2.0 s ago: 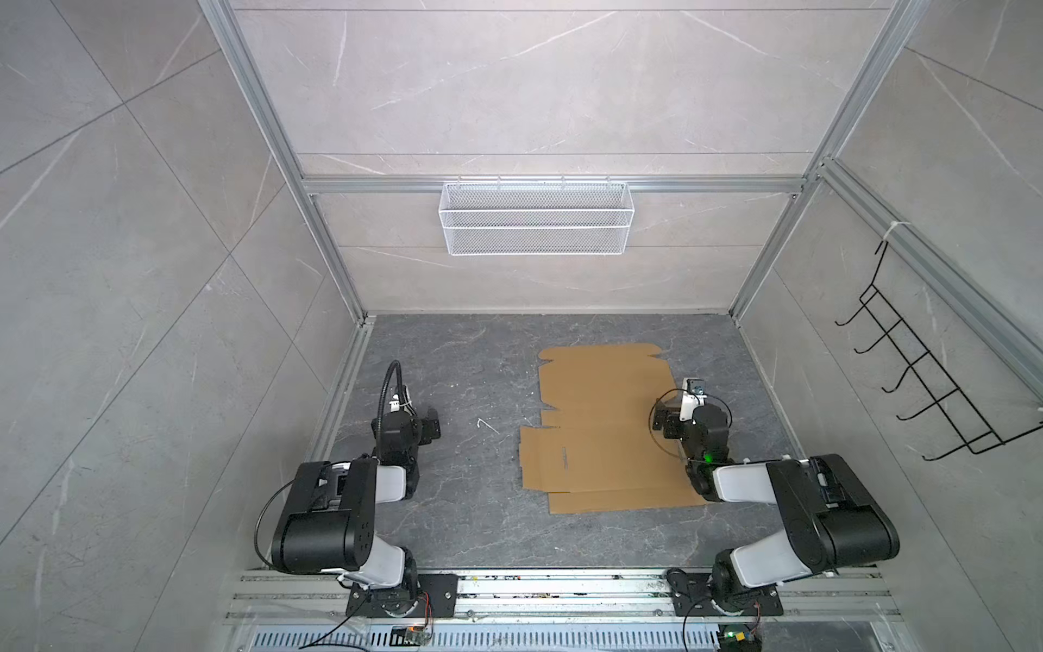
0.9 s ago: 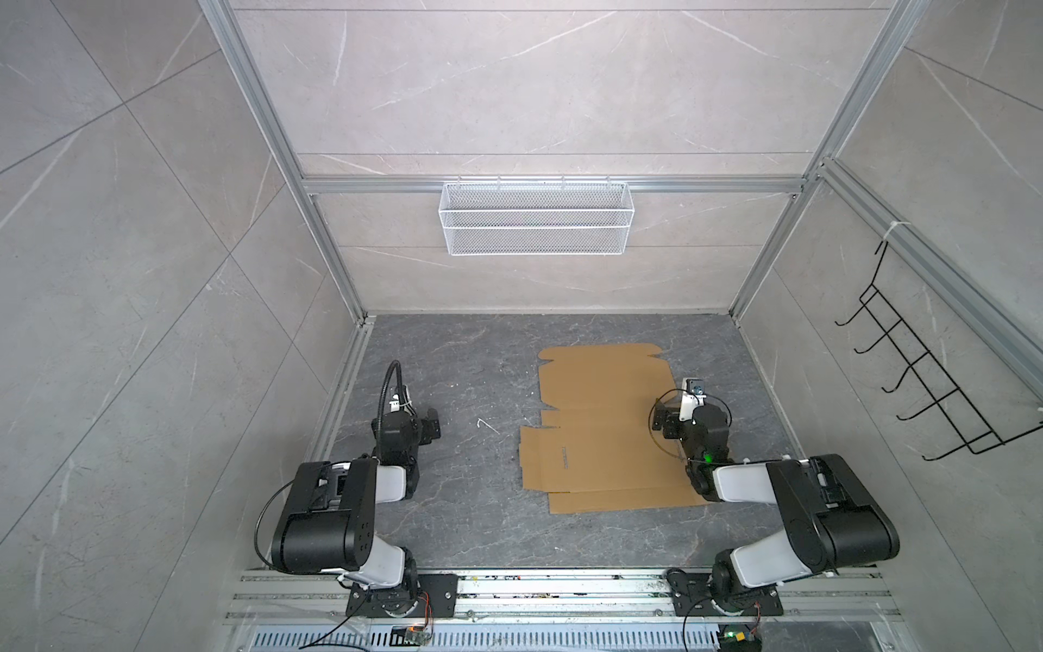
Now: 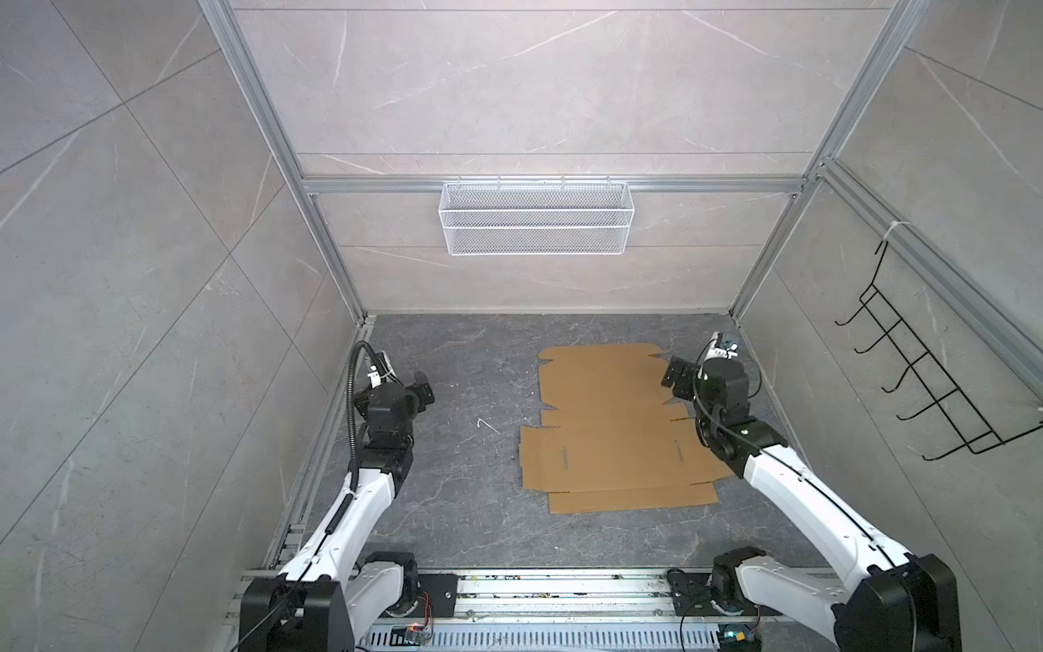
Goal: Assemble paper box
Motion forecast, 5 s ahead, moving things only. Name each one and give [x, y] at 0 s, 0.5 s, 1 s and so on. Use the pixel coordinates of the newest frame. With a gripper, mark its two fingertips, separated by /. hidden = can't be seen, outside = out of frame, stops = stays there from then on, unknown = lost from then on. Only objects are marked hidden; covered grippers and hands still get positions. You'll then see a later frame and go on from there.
brown cardboard box blank: [619, 434] [619, 434] [619, 434] [619, 434] [589, 434] [559, 434] [559, 447] [551, 444] [527, 424] [528, 420] [529, 415]
robot's left gripper: [371, 386]/[414, 372] [407, 392]/[437, 378] [497, 442]/[524, 434] [520, 466]/[541, 458] [533, 459]/[534, 459] [480, 458]/[481, 458] [463, 469]/[467, 467] [471, 481]/[472, 480] [487, 483]/[488, 482] [516, 470]/[517, 469] [521, 476]/[522, 474]
robot's right gripper: [672, 359]/[717, 371] [632, 404]/[660, 415] [583, 447]/[610, 453] [576, 459]/[603, 466] [569, 467]/[595, 473] [556, 443]/[583, 448] [632, 420]/[658, 434] [640, 453]/[672, 469] [641, 433]/[677, 452] [602, 448]/[623, 473] [592, 446]/[599, 456]

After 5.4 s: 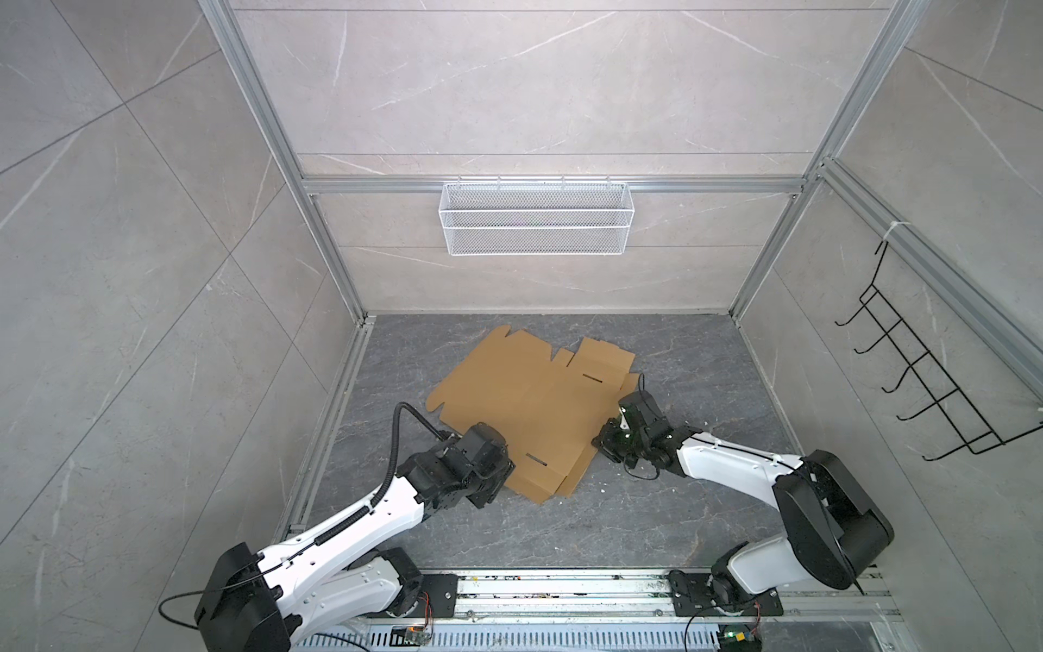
brown cardboard box blank: [530, 411] [517, 448] [536, 455] [544, 461] [535, 474] stops
robot's left gripper: [500, 478]/[510, 462] [480, 418]/[495, 408] [515, 442]/[528, 435] [529, 461]/[542, 455] [514, 382]/[528, 375] [546, 359]/[559, 351] [559, 360]/[572, 351] [562, 363]/[575, 355] [565, 357]/[578, 349] [566, 373]/[579, 366] [567, 373]/[579, 366]
robot's right gripper: [592, 442]/[595, 445] [594, 446]/[599, 447] [615, 438]/[620, 437] [620, 436]/[624, 434] [613, 443]/[617, 440] [604, 437]/[607, 434] stops

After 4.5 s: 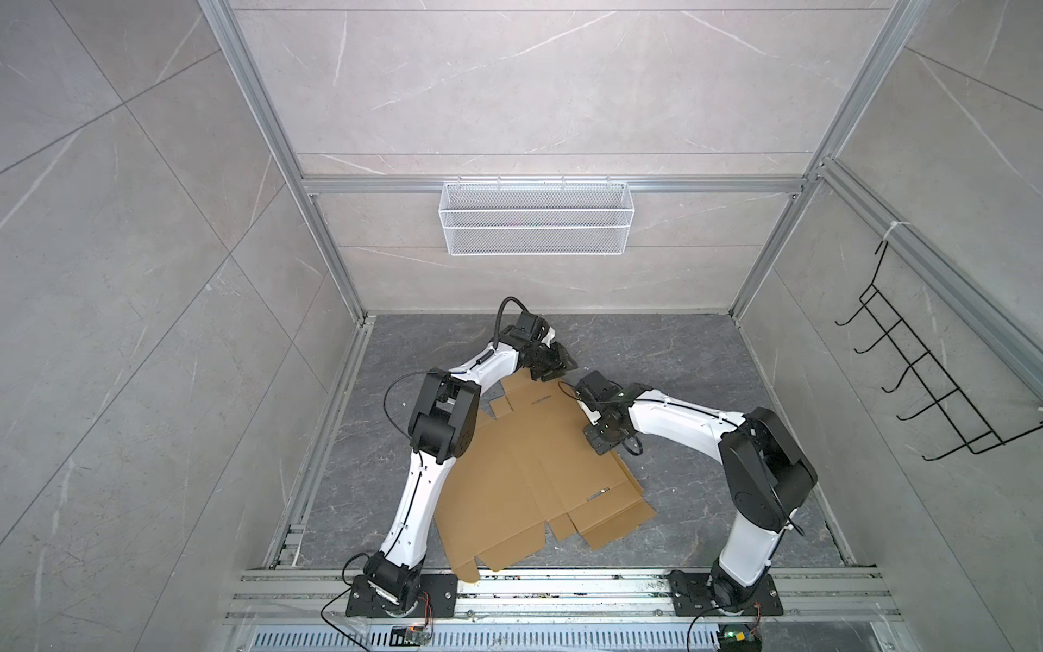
brown cardboard box blank: [531, 476] [533, 472] [534, 469] [538, 448] [536, 452] [527, 462] stops
robot's left gripper: [566, 373]/[579, 366] [567, 373]/[579, 366] [535, 371]/[548, 362] [531, 436]/[543, 429] [541, 443]/[552, 436] [542, 445]/[552, 438] [506, 428]/[516, 420] [493, 428]/[505, 420] [451, 381]/[471, 365] [457, 374]/[484, 360] [456, 362]/[484, 351]
robot's right gripper: [603, 439]/[604, 438] [600, 442]/[605, 439] [604, 430]/[606, 429] [596, 393]/[597, 392] [570, 400]/[571, 399] [574, 395]/[575, 394] [569, 398]/[570, 397] [556, 380]/[556, 378] stops

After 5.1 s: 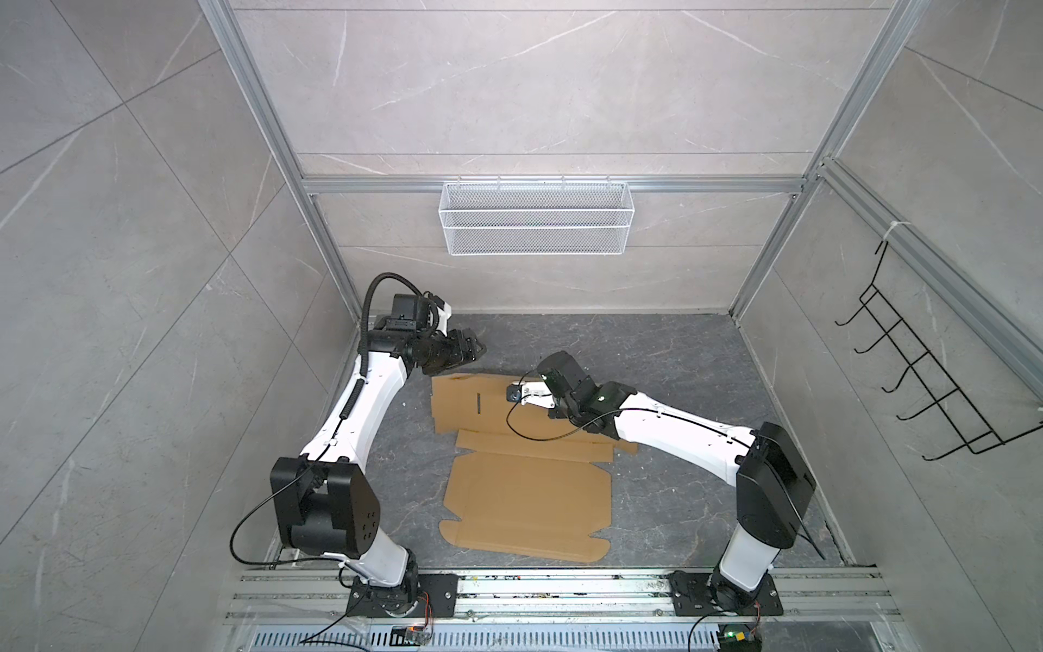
robot's left gripper: [456, 360]/[484, 349] [472, 382]/[499, 373] [483, 383]/[508, 372] [472, 392]/[498, 379] [448, 436]/[469, 418] [456, 440]/[479, 423] [468, 435]/[491, 421] [489, 433]/[512, 421] [482, 429]/[507, 419] [414, 402]/[442, 392] [435, 393]/[456, 390]

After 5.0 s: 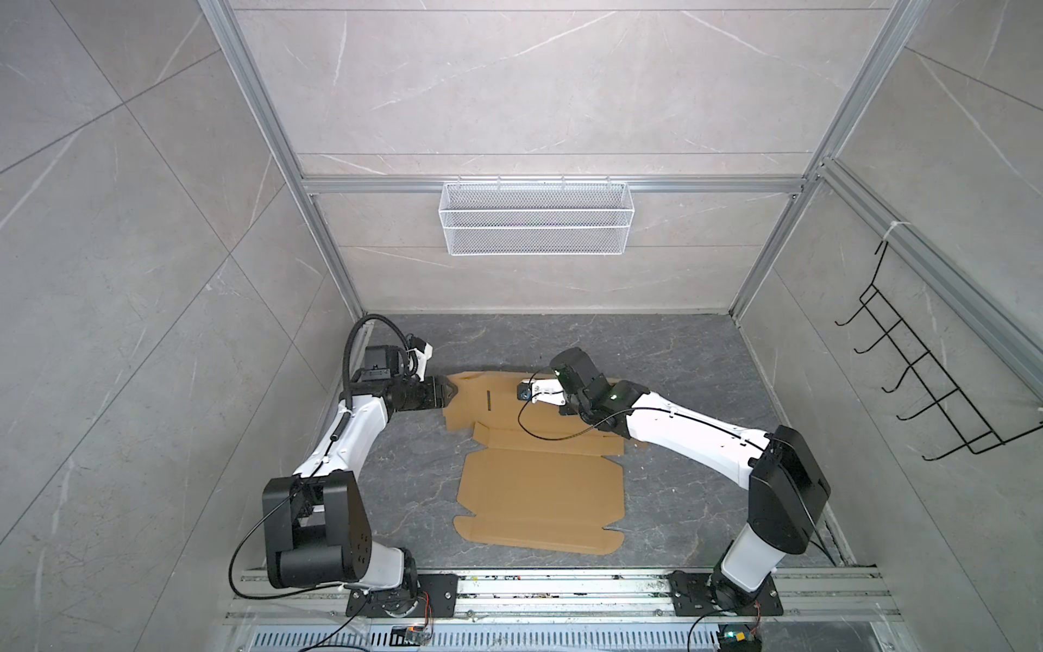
robot's left gripper: [435, 393]/[457, 390] [446, 392]/[460, 393] [450, 391]/[458, 391] [463, 386]/[464, 386] [473, 392]/[474, 392] [475, 389]/[476, 389] [479, 388]/[480, 389] [477, 391]/[483, 392] [474, 400]/[481, 401] [461, 403]/[478, 404] [443, 386]/[464, 386]
robot's right gripper: [562, 378]/[562, 376] [562, 378]/[562, 376] [563, 377]/[563, 376] [566, 372]/[567, 370] [569, 375]/[569, 371] [564, 380]/[565, 379] [559, 378]/[559, 377] [554, 382]/[553, 381] [547, 389]/[547, 388] stops

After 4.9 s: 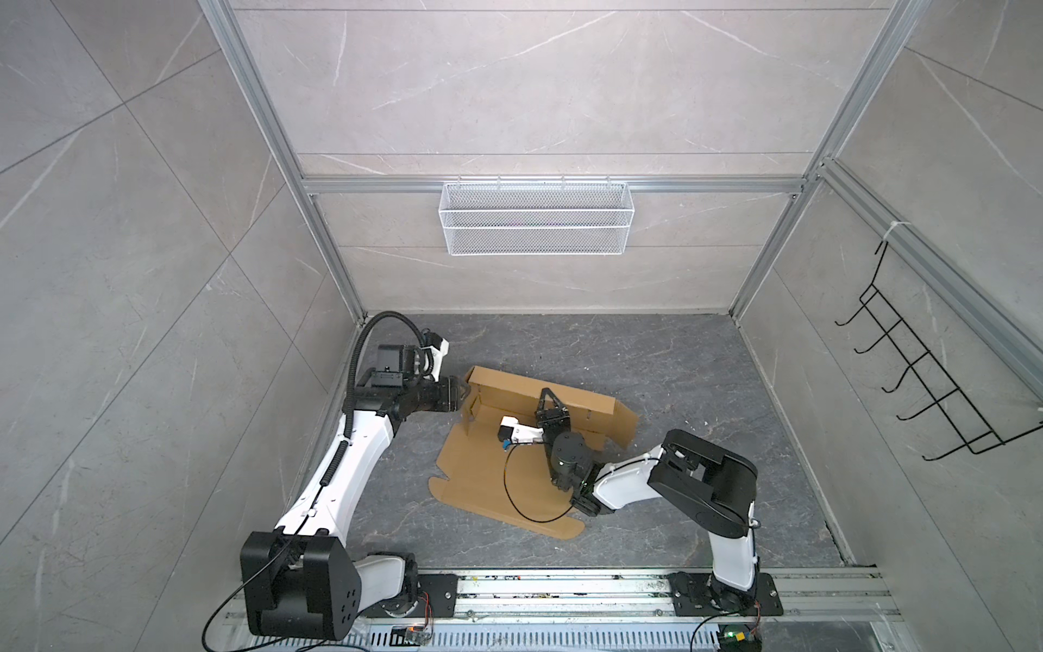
robot's left gripper: [448, 389]/[469, 390] [421, 387]/[443, 383] [439, 402]/[460, 402] [455, 400]/[475, 404] [461, 390]/[480, 395] [470, 384]/[484, 389] [475, 385]/[481, 387] [477, 389]/[480, 390] [480, 390]/[483, 391] stops
robot's right gripper: [545, 390]/[545, 390] [545, 391]/[545, 390] [545, 390]/[545, 389] [545, 390]/[545, 390] [545, 390]/[545, 389] [545, 390]/[545, 389] [545, 389]/[545, 388] [545, 402]/[547, 391] [543, 430]/[551, 403] [552, 392]/[568, 377] [544, 402]/[561, 393]

